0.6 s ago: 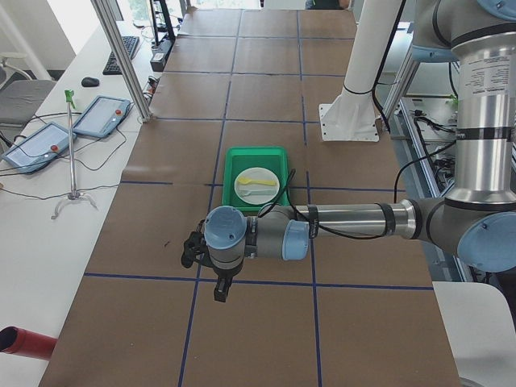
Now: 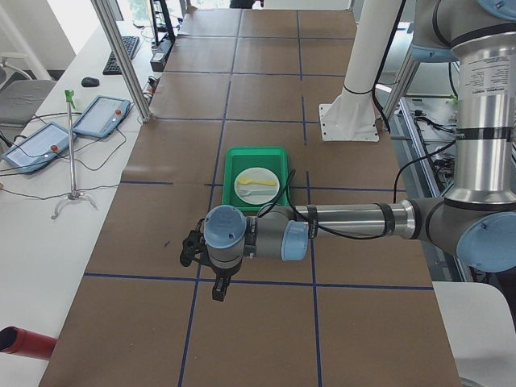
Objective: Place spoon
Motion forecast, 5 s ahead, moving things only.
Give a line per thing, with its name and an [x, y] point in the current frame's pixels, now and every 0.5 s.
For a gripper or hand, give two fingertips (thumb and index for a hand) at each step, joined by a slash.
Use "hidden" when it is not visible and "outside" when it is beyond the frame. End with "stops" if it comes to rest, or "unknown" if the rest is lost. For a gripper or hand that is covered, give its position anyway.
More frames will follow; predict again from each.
robot gripper: [217, 301]/[218, 297] [216, 269]/[218, 265] [216, 237]/[218, 234] [230, 218]/[231, 215] [243, 199]/[244, 196] [251, 190]/[252, 186] [255, 188]/[256, 184] [256, 187]/[257, 183] [257, 185]/[257, 182] stops
hand on the left: outside outside outside outside [95, 77]/[98, 81] [95, 77]/[99, 81] [96, 77]/[100, 81] [96, 77]/[100, 81] [98, 71]/[102, 75] [101, 60]/[106, 63] [104, 49]/[110, 51]

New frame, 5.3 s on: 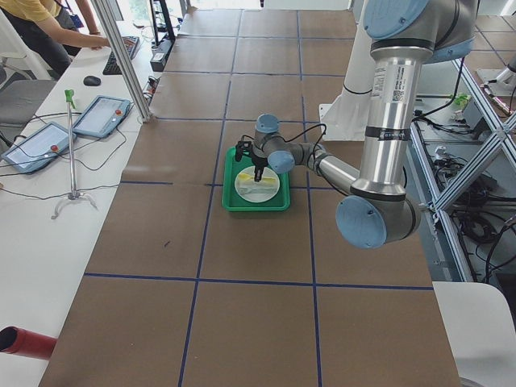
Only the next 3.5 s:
yellow plastic spoon: [256, 177] [256, 171] [256, 165] [256, 160] stops
robot gripper: [257, 181]/[257, 178] [258, 174]/[258, 171] [260, 167]/[260, 164] [258, 161]/[258, 158] [249, 162]/[250, 159] [242, 177]/[243, 173] [240, 226]/[241, 223] [237, 276]/[239, 272]
hand on the left: [106, 43]/[112, 44] [107, 44]/[113, 46] [107, 44]/[114, 47] [107, 49]/[113, 52] [100, 66]/[105, 69] [96, 75]/[101, 79] [100, 65]/[106, 69] [104, 55]/[111, 59]

